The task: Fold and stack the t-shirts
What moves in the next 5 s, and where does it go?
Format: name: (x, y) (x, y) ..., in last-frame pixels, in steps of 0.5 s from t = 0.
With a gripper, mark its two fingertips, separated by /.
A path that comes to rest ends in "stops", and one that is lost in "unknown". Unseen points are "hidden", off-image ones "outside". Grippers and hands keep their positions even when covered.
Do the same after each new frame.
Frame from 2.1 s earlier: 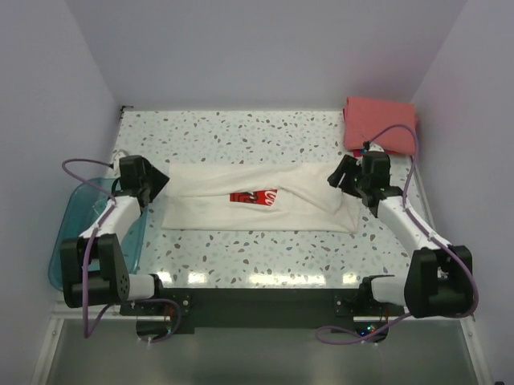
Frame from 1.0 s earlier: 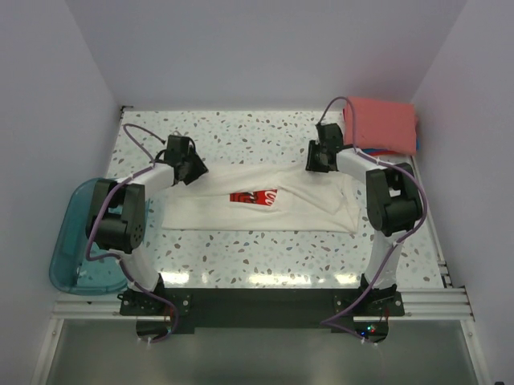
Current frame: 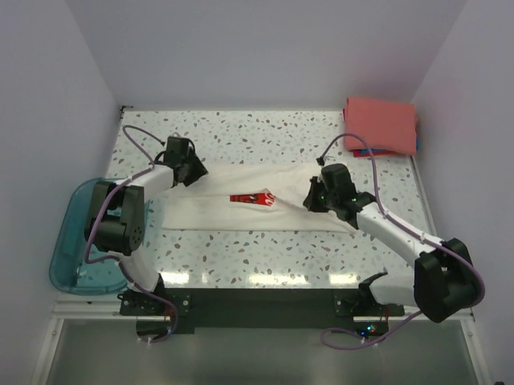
robot's left gripper: (198, 178)/(206, 171) (199, 180)/(208, 173) (225, 185)/(236, 181) (240, 199)/(250, 197) (241, 204)/(251, 201) (241, 207)/(251, 204) (242, 204)/(252, 202) (245, 184)/(256, 181) (259, 177)/(267, 176) (272, 184)/(278, 184) (269, 190)/(275, 190)
robot's right gripper: (305, 203)/(305, 203) (293, 213)/(308, 213) (329, 193)/(345, 198) (339, 169)/(346, 172) (339, 170)/(344, 173) (344, 164)/(344, 164) (345, 161)/(352, 163) (339, 165)/(352, 170) (327, 194)/(337, 198) (326, 199)/(336, 203) (326, 194)/(336, 198)

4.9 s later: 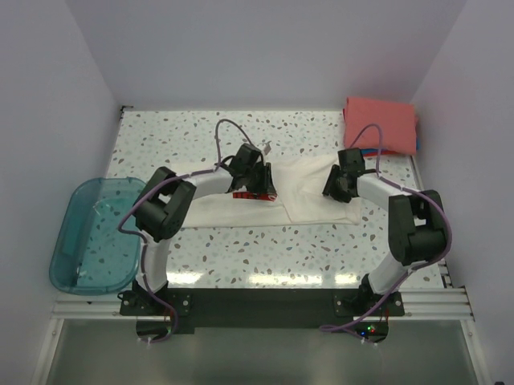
white t-shirt with red print: (265, 192) (265, 192) (266, 191) (268, 196) (267, 201) (267, 201) (268, 200) (281, 200) stops
robot's left gripper: (270, 191)/(276, 191) (233, 167)/(240, 167) (211, 188)/(216, 188) (233, 214)/(239, 212) (240, 206)/(253, 205) (224, 220)/(235, 220) (224, 223)/(233, 223) (255, 230)/(264, 229) (250, 233)/(261, 232) stops
robot's right gripper: (325, 194)/(335, 198) (327, 184)/(337, 188) (315, 170)/(325, 173) (282, 137)/(298, 137) (274, 139)/(298, 135) (294, 144)/(310, 145) (288, 143)/(304, 144) (278, 140)/(300, 138) (286, 122)/(303, 121) (286, 129)/(296, 128) (288, 129)/(291, 128)

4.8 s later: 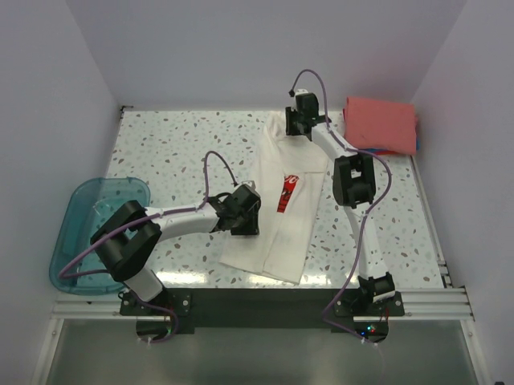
robot's left gripper: (248, 232)/(259, 231) (248, 232)/(259, 232) (249, 233)/(259, 232) (250, 232)/(260, 231) (242, 231)/(257, 229) (216, 237)/(231, 234) (216, 255)/(231, 253) (221, 258)/(231, 256) (228, 261)/(229, 261) (237, 281)/(238, 281) (248, 233)/(249, 233)
robot's right gripper: (287, 129)/(293, 128) (289, 128)/(289, 128) (292, 121)/(292, 121) (295, 119)/(295, 119) (290, 115)/(312, 113) (287, 173)/(308, 174) (302, 254)/(318, 257) (293, 276)/(307, 279) (292, 279)/(293, 279) (315, 285)/(315, 285) (313, 245)/(313, 245)

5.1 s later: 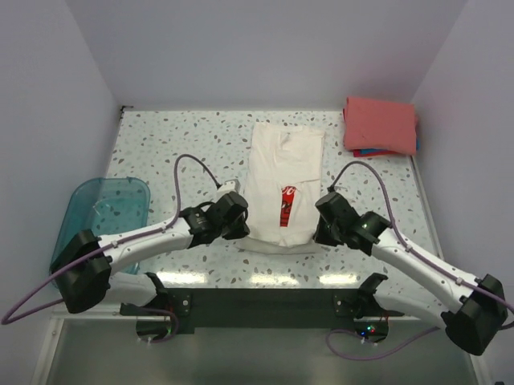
white t-shirt with red print: (284, 189) (284, 181) (285, 176) (284, 172) (284, 172) (284, 172) (284, 172) (282, 172) (267, 183) stops
robot's left gripper: (248, 230)/(249, 229) (252, 200)/(253, 200) (257, 174)/(258, 173) (252, 172)/(256, 171) (250, 161)/(257, 159) (263, 192)/(263, 192) (263, 171)/(263, 170) (261, 168)/(263, 167) (238, 187)/(241, 185) (227, 181)/(240, 175) (223, 211)/(236, 206)
robot's right gripper: (315, 238)/(315, 238) (314, 204)/(314, 204) (316, 187)/(316, 187) (316, 181)/(316, 182) (314, 169)/(324, 175) (305, 187)/(305, 187) (303, 167)/(303, 167) (303, 171)/(304, 171) (284, 178)/(286, 179) (299, 173)/(302, 174) (292, 208)/(297, 210)

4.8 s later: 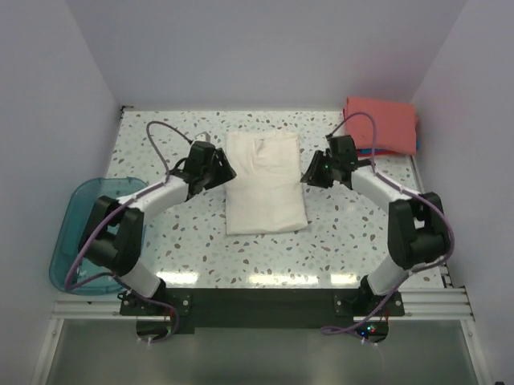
white t-shirt with red print: (265, 184) (266, 185) (267, 186) (267, 186) (267, 186) (268, 198) (270, 194) (269, 186) (270, 180) stops
robot's left gripper: (221, 180)/(235, 173) (225, 231)/(236, 227) (223, 235)/(235, 229) (227, 240)/(234, 235) (234, 235)/(236, 234) (229, 240)/(229, 240) (229, 215)/(229, 215) (236, 162)/(236, 162) (220, 158)/(234, 148) (236, 169)/(241, 167) (236, 186)/(239, 185)
robot's right gripper: (302, 180)/(307, 182) (297, 227)/(302, 229) (304, 226)/(313, 229) (305, 234)/(315, 238) (304, 229)/(307, 231) (310, 242)/(310, 242) (313, 224)/(313, 224) (313, 171)/(313, 171) (300, 144)/(315, 152) (303, 171)/(319, 177) (297, 176)/(302, 178)

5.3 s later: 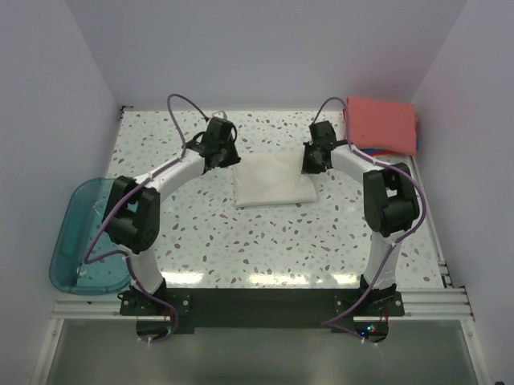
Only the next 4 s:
white t-shirt with red print: (274, 179) (306, 153) (327, 134) (342, 125) (351, 121) (360, 116) (369, 112) (375, 117) (379, 123)
robot's left gripper: (234, 160)/(239, 159) (224, 171)/(229, 170) (227, 179)/(231, 179) (228, 182)/(233, 181) (230, 183)/(234, 182) (230, 185)/(235, 185) (232, 187)/(236, 186) (234, 190)/(238, 189) (235, 190)/(240, 189)
robot's right gripper: (305, 171)/(305, 171) (334, 123)/(334, 123) (348, 106)/(348, 106) (359, 89)/(359, 89) (363, 84)/(363, 84) (373, 72)/(373, 72) (393, 85)/(393, 85) (418, 98)/(421, 98) (401, 107)/(428, 111)

